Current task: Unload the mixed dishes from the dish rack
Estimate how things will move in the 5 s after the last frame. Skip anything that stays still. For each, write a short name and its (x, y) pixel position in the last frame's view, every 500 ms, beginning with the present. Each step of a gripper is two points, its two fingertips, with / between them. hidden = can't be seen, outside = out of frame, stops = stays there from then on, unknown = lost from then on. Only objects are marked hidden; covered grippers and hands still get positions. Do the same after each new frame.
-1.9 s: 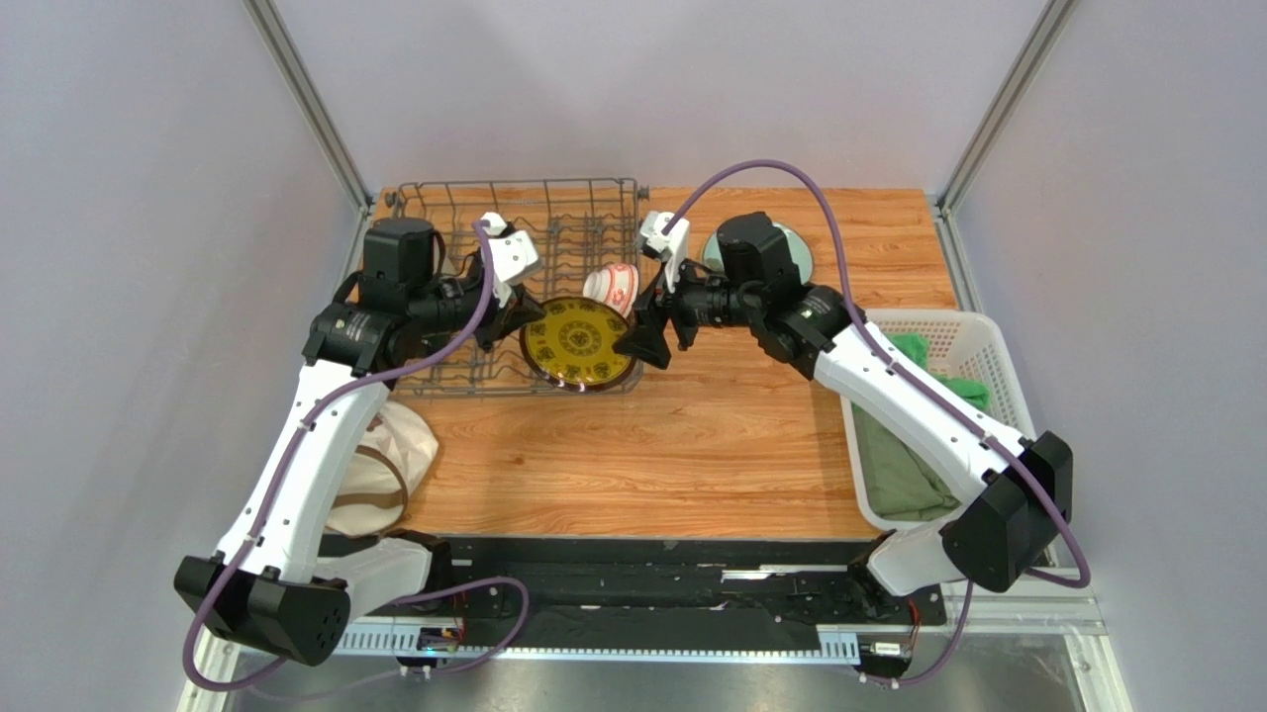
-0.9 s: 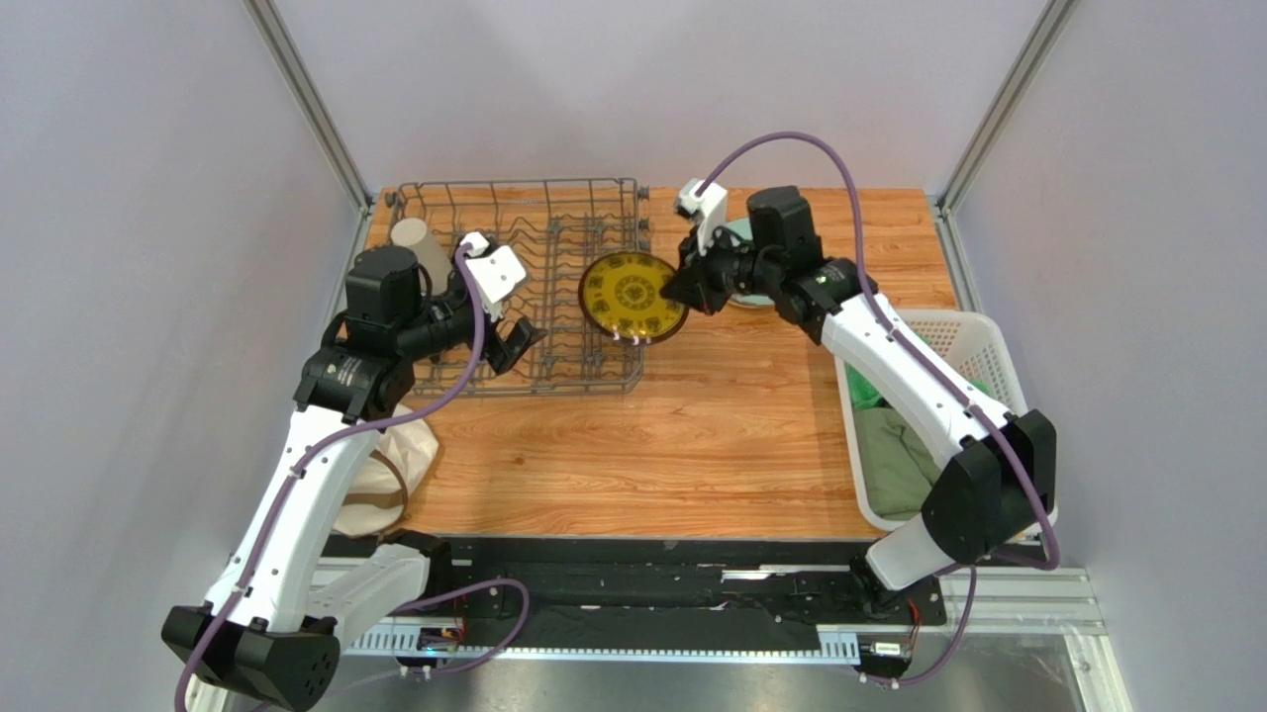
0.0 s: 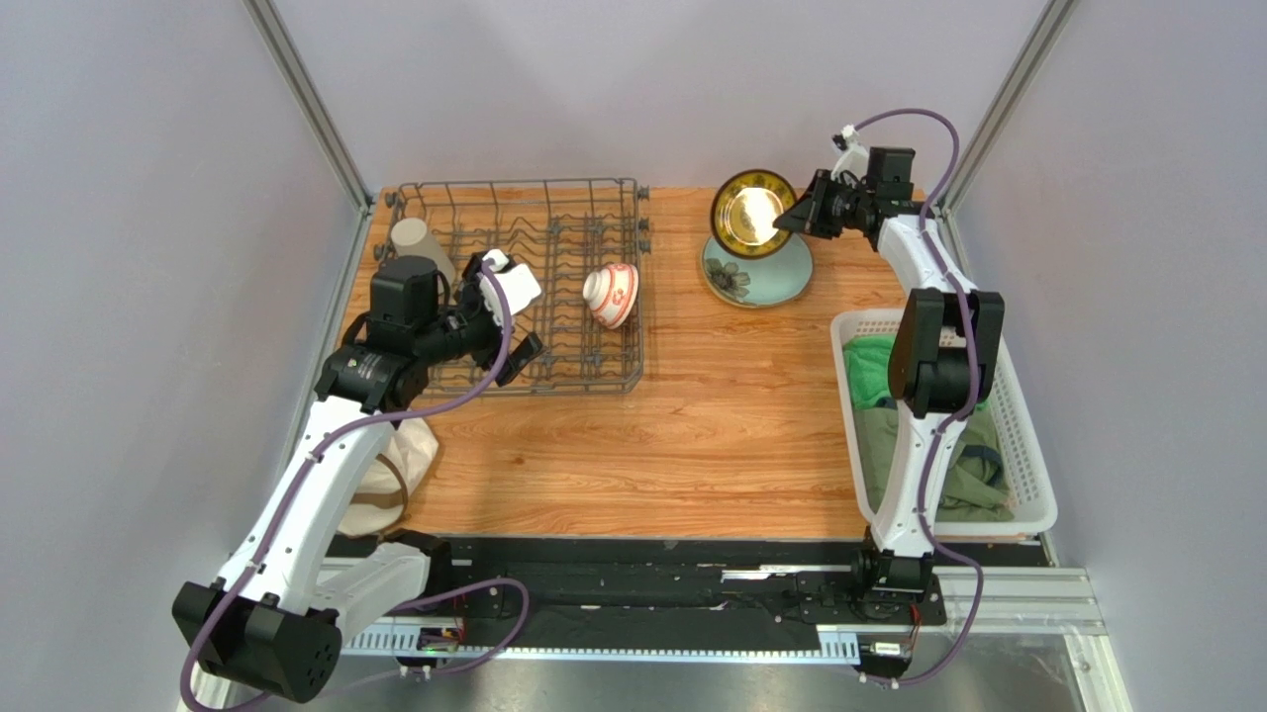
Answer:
yellow patterned plate: (754, 214) (758, 233) (758, 251) stops
robot's left gripper: (515, 297)/(546, 347) (519, 302)/(547, 352) (519, 307)/(547, 357) (518, 308)/(547, 358) (516, 307)/(545, 358) (517, 303)/(551, 344) (530, 280)/(568, 317) (507, 260)/(552, 293) (517, 263)/(561, 295) (523, 273)/(567, 302) (549, 291)/(589, 323)
robot's right gripper: (777, 223)/(778, 224) (781, 250)/(783, 251) (778, 256)/(789, 260) (775, 265)/(794, 271) (777, 267)/(797, 273) (780, 249)/(813, 251) (762, 263)/(807, 255) (767, 280)/(814, 270) stops

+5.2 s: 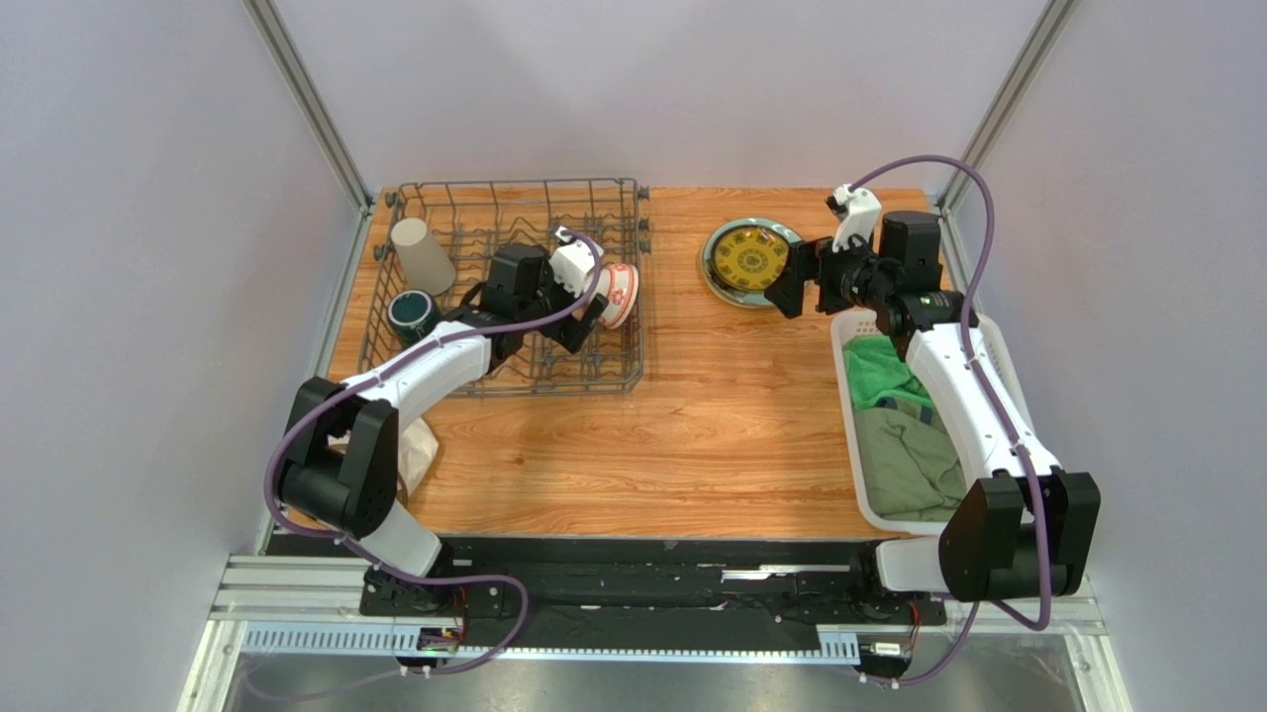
robot's left gripper: (555, 293)/(594, 325) (564, 284)/(603, 316) (581, 293)/(618, 326) (583, 290)/(622, 323) (587, 288)/(625, 321) (588, 291)/(625, 324) (587, 290)/(625, 321) (586, 284)/(625, 315) stops
robot's right gripper: (767, 292)/(814, 279) (767, 295)/(814, 282) (767, 298)/(815, 285) (767, 299)/(814, 287) (767, 300)/(814, 287) (767, 302)/(813, 289) (766, 305)/(812, 293) (763, 312)/(808, 301) (762, 320)/(807, 309) stops

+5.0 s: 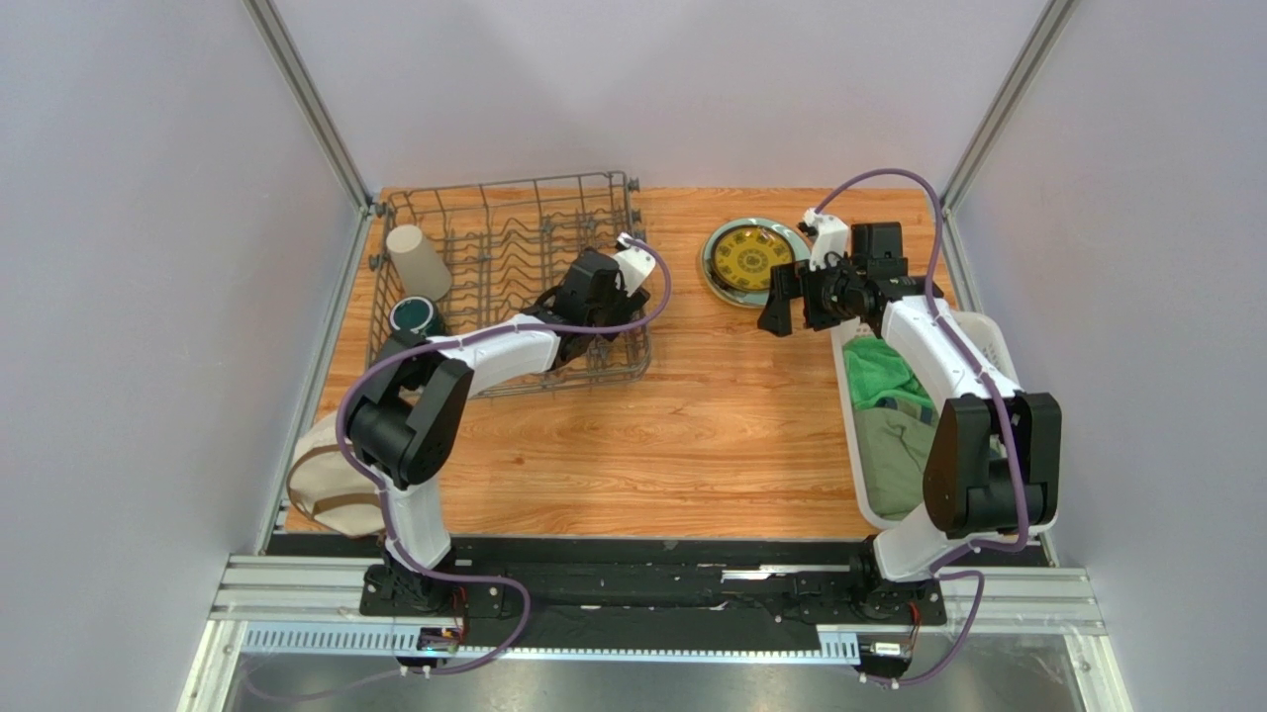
red and white patterned bowl: hidden hidden hidden (564, 281) (603, 290) (613, 295) (618, 297) (620, 297) stops
robot's left gripper: (582, 283)/(615, 309) (564, 279)/(599, 302) (546, 285)/(583, 303) (547, 288)/(580, 301) (582, 295)/(603, 308) (591, 298)/(608, 310) (594, 297)/(609, 309) (597, 297)/(610, 309) (599, 298)/(610, 310) (596, 302)/(608, 316) (585, 287)/(602, 309)
robot's right gripper: (760, 323)/(804, 312) (760, 325)/(803, 315) (759, 326)/(801, 316) (755, 326)/(795, 317) (709, 322)/(738, 307) (650, 300)/(673, 278) (630, 297)/(653, 277) (623, 297)/(635, 285) (627, 290)/(628, 288) (629, 293)/(630, 291) (637, 296)/(639, 295)

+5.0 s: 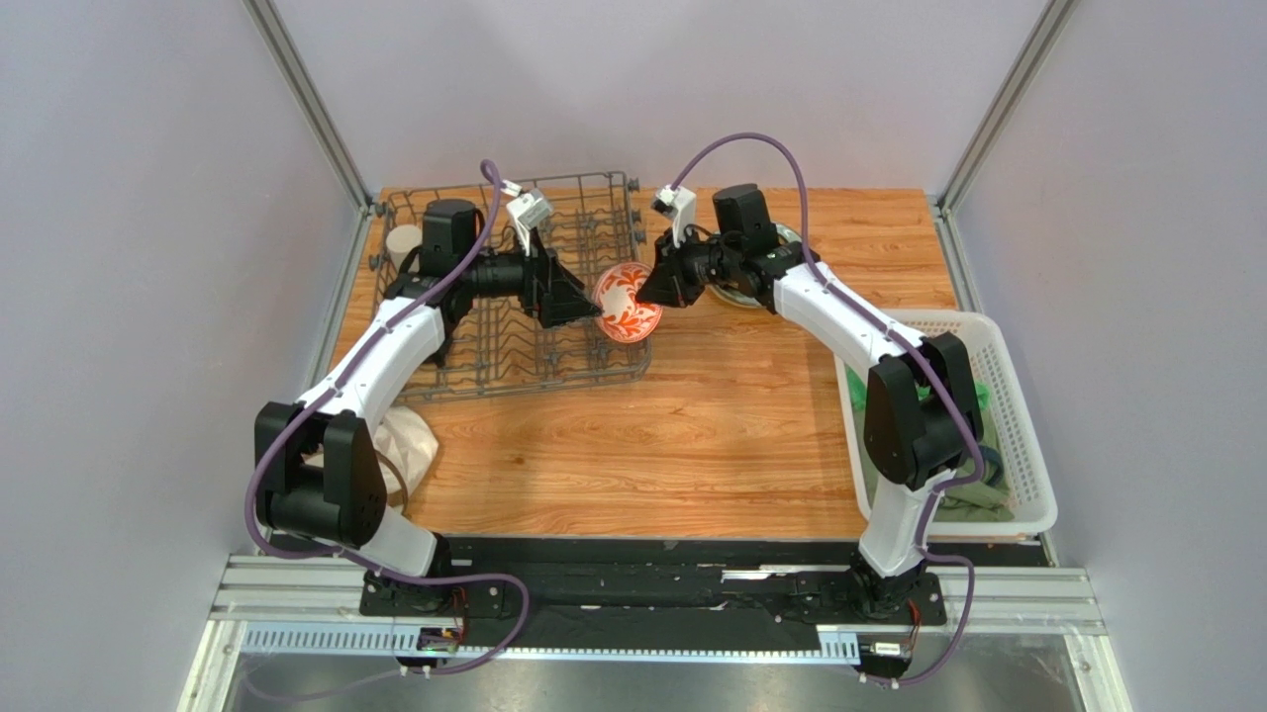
red and white patterned bowl: (628, 303) (663, 297) (739, 312) (742, 345) (745, 340) (753, 340) (759, 339) stops
robot's left gripper: (584, 286)/(602, 309) (554, 274)/(582, 305) (531, 282)/(563, 312) (530, 292)/(561, 323) (530, 297)/(560, 328) (530, 300)/(561, 331) (531, 302)/(561, 332) (532, 302)/(562, 333) (532, 302)/(562, 333) (507, 294)/(544, 324) (414, 298)/(465, 316)
robot's right gripper: (638, 296)/(639, 295) (679, 292)/(681, 290) (757, 314)/(759, 313) (763, 352)/(765, 351) (766, 339)/(768, 338) (777, 342)/(779, 341) (783, 342)/(785, 341) (784, 342)/(790, 339) (784, 341)/(796, 335) (784, 333)/(803, 323) (782, 300)/(810, 284)

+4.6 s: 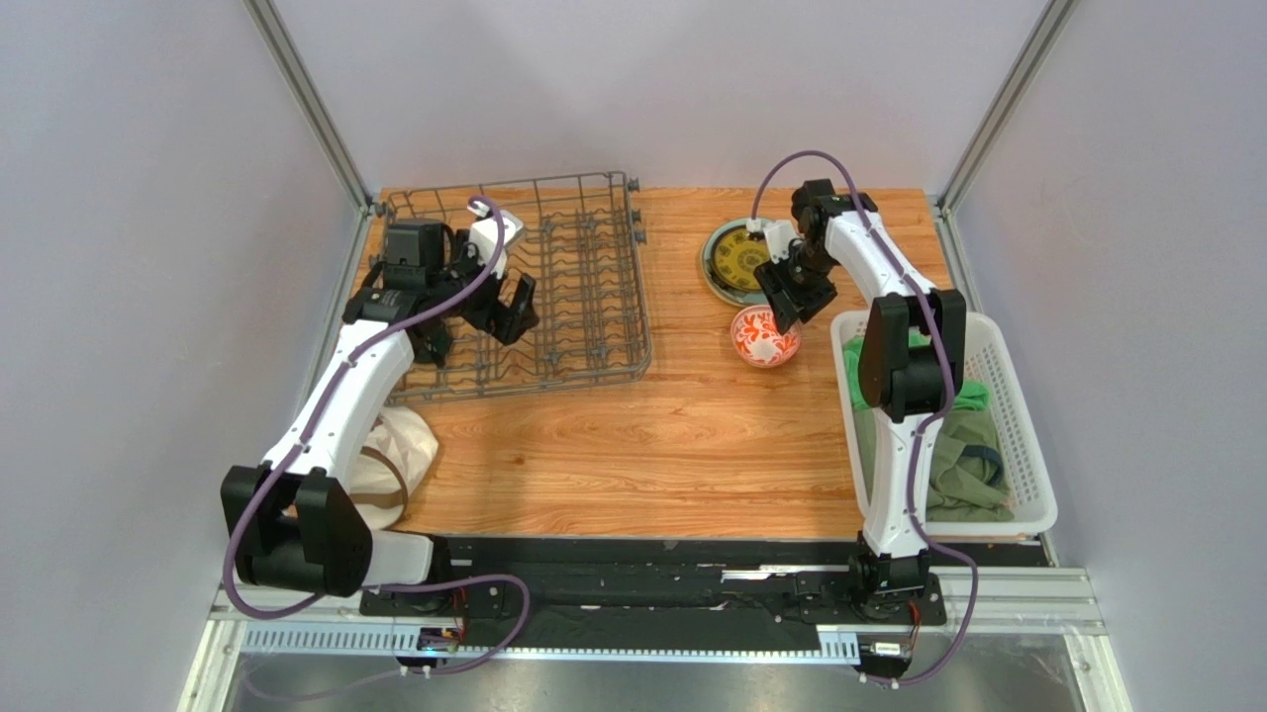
dark green mug: (416, 322) (416, 322) (416, 322) (416, 322) (416, 323) (419, 324) (422, 324) (425, 324) (436, 321) (461, 297) (490, 271)
robot's left gripper: (498, 289)/(537, 319) (405, 304)/(457, 320) (405, 345)/(456, 353) (408, 364)/(457, 367) (397, 350)/(447, 351) (403, 351)/(435, 351) (414, 354)/(430, 354) (419, 354)/(426, 354) (427, 355)/(434, 355) (437, 330)/(444, 331) (491, 306)/(495, 307)
robot's right gripper: (783, 332)/(804, 321) (781, 298)/(808, 282) (747, 312)/(773, 295) (741, 319)/(766, 302) (740, 321)/(763, 305) (740, 327)/(763, 311) (740, 331)/(762, 315) (740, 333)/(761, 318) (740, 333)/(761, 318) (736, 333)/(756, 319) (687, 290)/(705, 280)

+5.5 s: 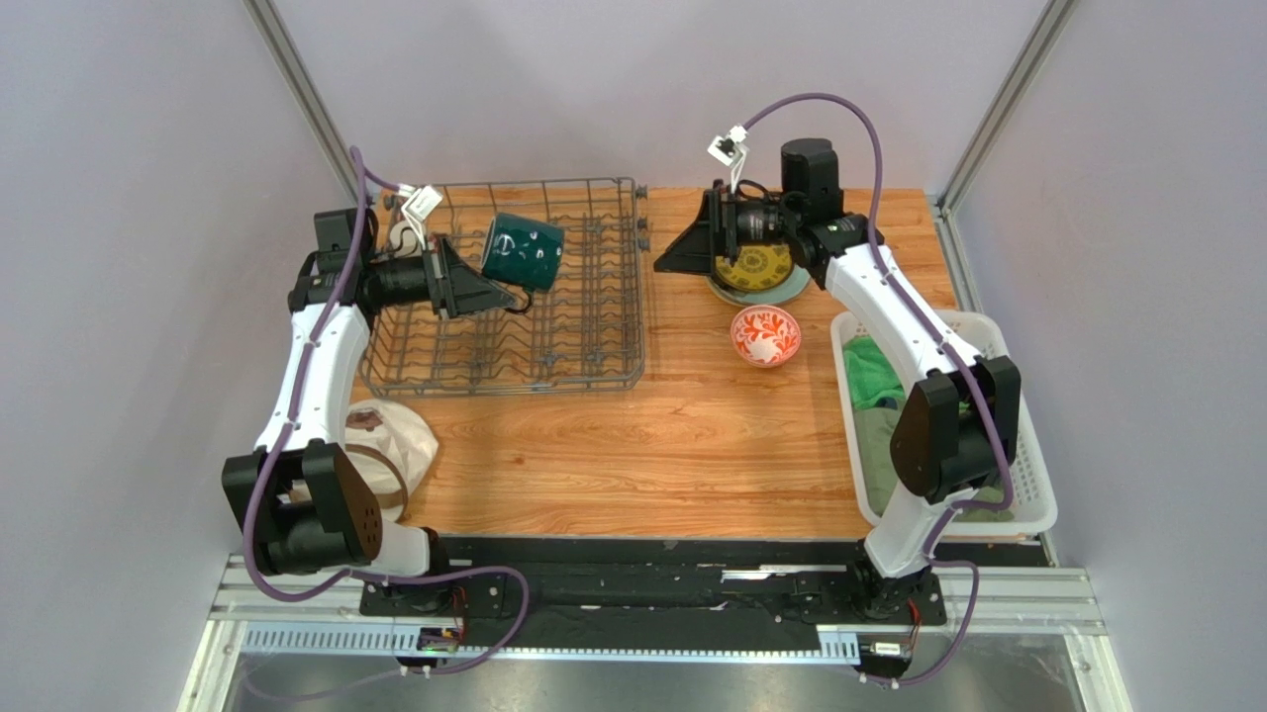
dark green mug: (523, 253) (562, 269) (569, 265) (576, 253) (566, 251) (564, 268) (588, 282) (660, 292) (708, 305) (703, 311) (695, 320)
robot's left gripper: (517, 297)/(518, 299) (547, 312)/(547, 314) (561, 308)/(561, 311) (570, 298)/(570, 300) (569, 300)/(569, 303) (565, 317)/(569, 328) (517, 310)/(529, 327) (491, 335)/(510, 351) (486, 346)/(505, 361) stops
robot's right gripper: (653, 265)/(664, 253) (599, 271)/(609, 251) (586, 261)/(595, 245) (571, 267)/(575, 258) (573, 257)/(573, 255) (569, 271)/(570, 270) (602, 281)/(603, 280) (703, 288)/(706, 287) (732, 308)/(736, 306) (723, 306)/(727, 305) (717, 318)/(720, 316)

